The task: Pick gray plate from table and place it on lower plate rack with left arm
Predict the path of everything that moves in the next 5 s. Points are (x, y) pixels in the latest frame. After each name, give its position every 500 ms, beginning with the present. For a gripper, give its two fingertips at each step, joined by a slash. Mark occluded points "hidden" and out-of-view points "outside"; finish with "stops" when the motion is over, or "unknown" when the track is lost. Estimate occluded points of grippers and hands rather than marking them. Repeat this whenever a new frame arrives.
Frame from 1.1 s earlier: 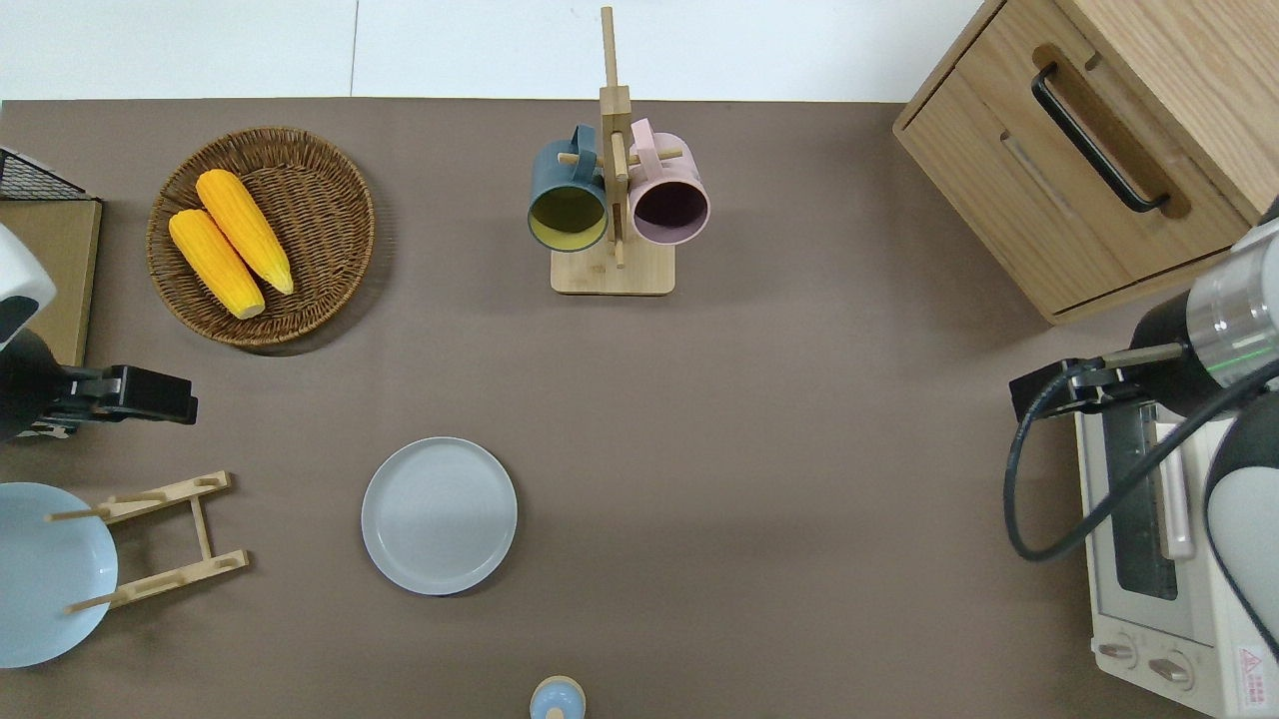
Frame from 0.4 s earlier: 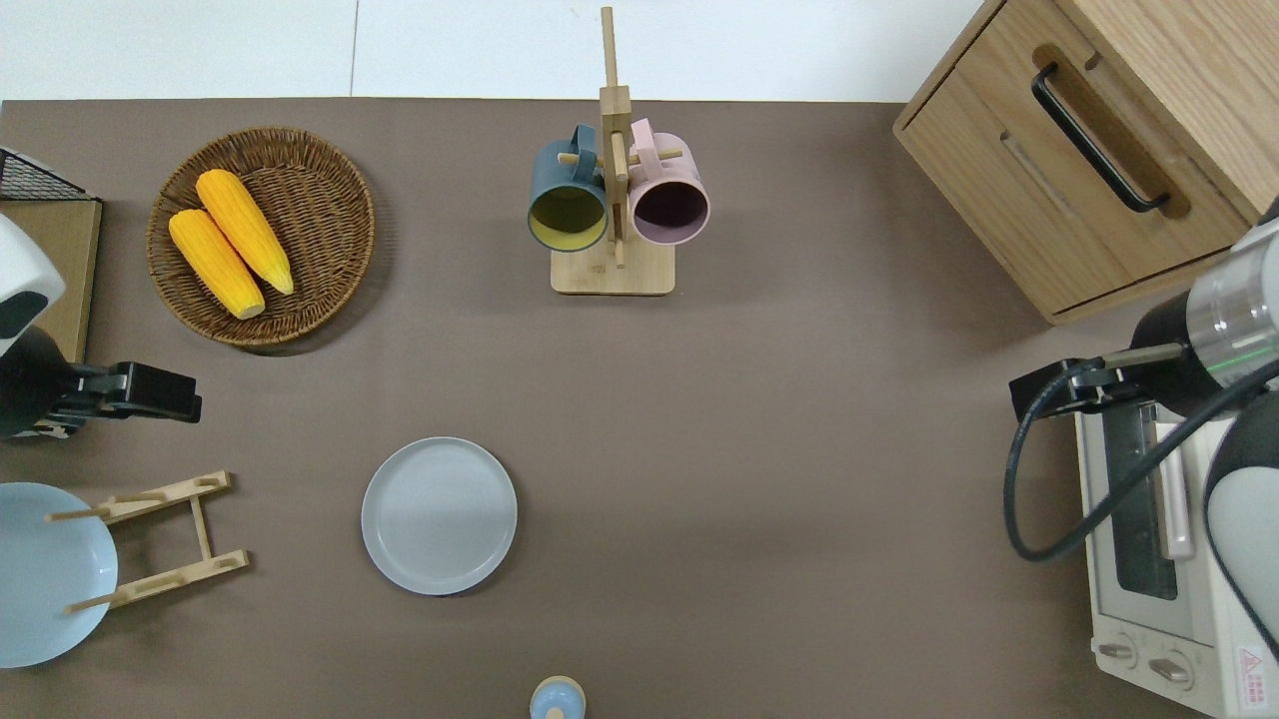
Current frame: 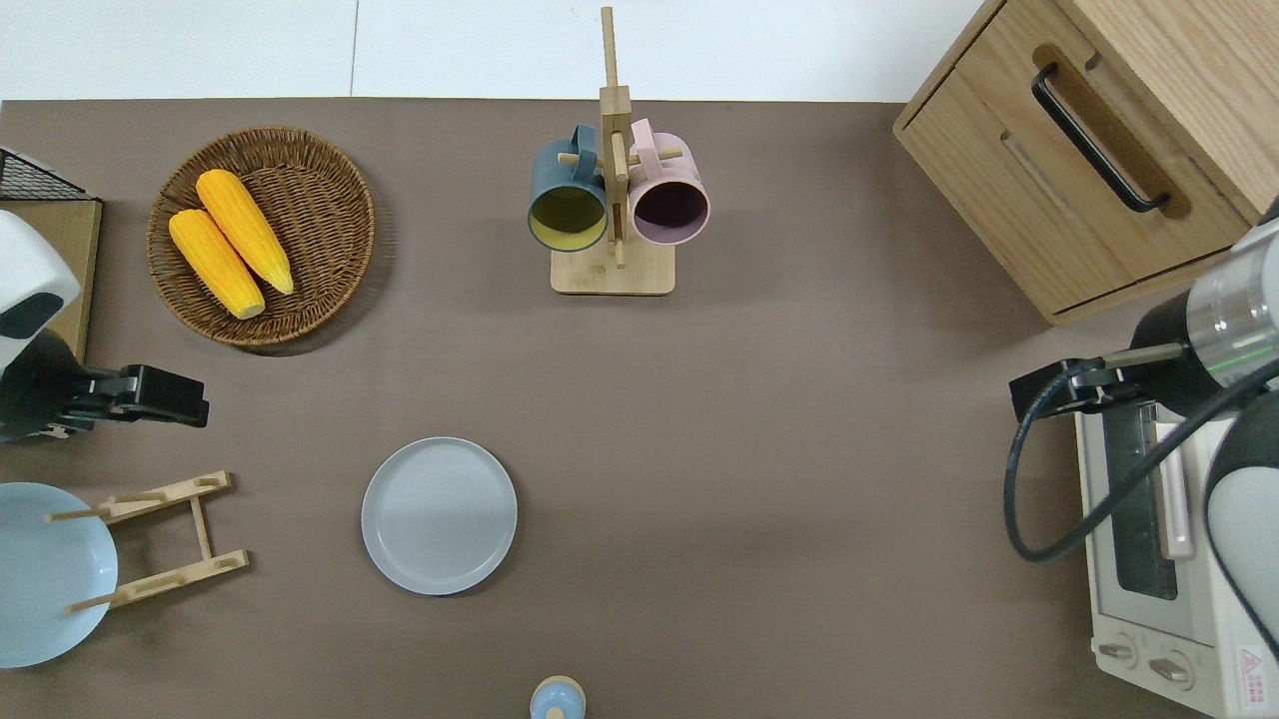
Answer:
gray plate: (440, 515) (440, 515) (440, 515) (440, 515) (440, 515) (440, 515) (440, 515) (444, 519) (447, 520) (434, 504) (393, 485)
robot's left gripper: (200, 417)/(94, 421) (214, 454)/(113, 460) (242, 508)/(145, 514) (299, 507)/(212, 511) (354, 514)/(277, 518) (379, 523)/(307, 527) (397, 531)/(328, 533) (383, 533)/(366, 534) (378, 531)/(374, 531) (358, 511)/(356, 511) (304, 490)/(302, 490)

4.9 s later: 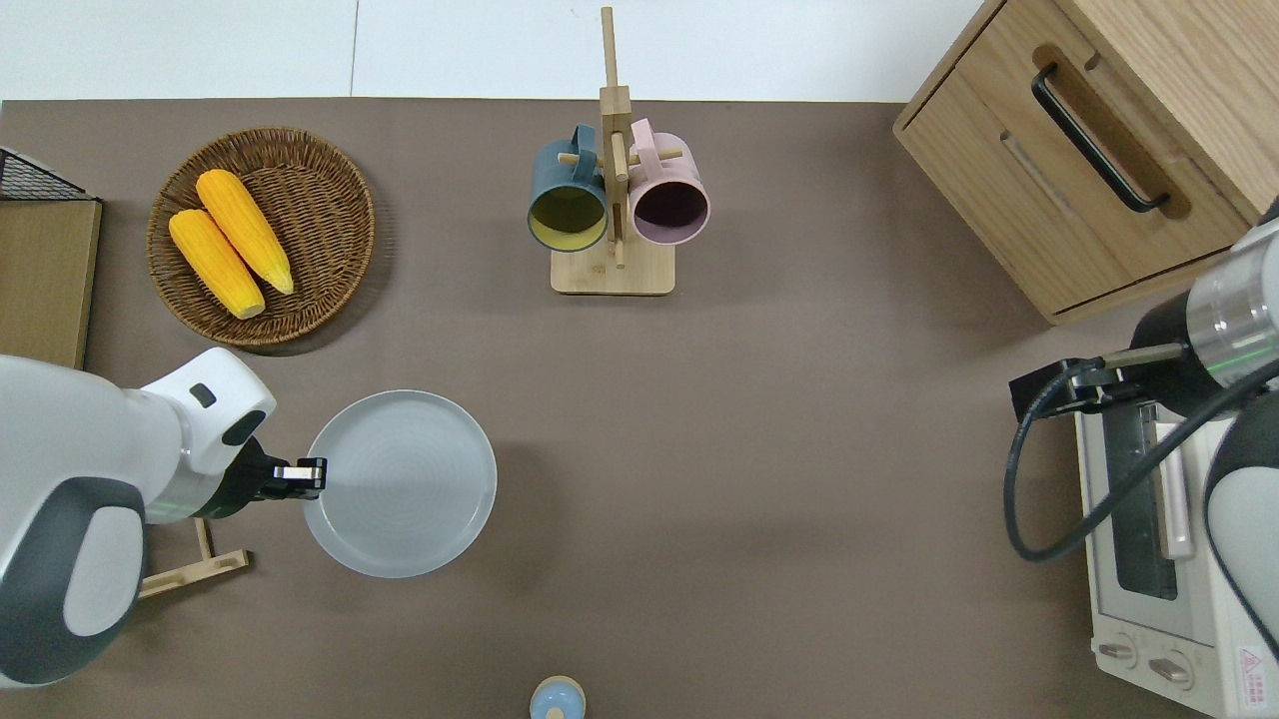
gray plate: (400, 483) (352, 493) (289, 506) (203, 521) (117, 537) (101, 541) (132, 537) (142, 537) stops
robot's left gripper: (313, 491)/(311, 491) (260, 492)/(258, 492) (198, 512)/(195, 513) (79, 535)/(75, 535) outside (4, 535)/(1, 535) (52, 527)/(49, 526) (81, 530)/(33, 525) (122, 530)/(14, 522) (125, 523)/(5, 520) (178, 468)/(56, 482)

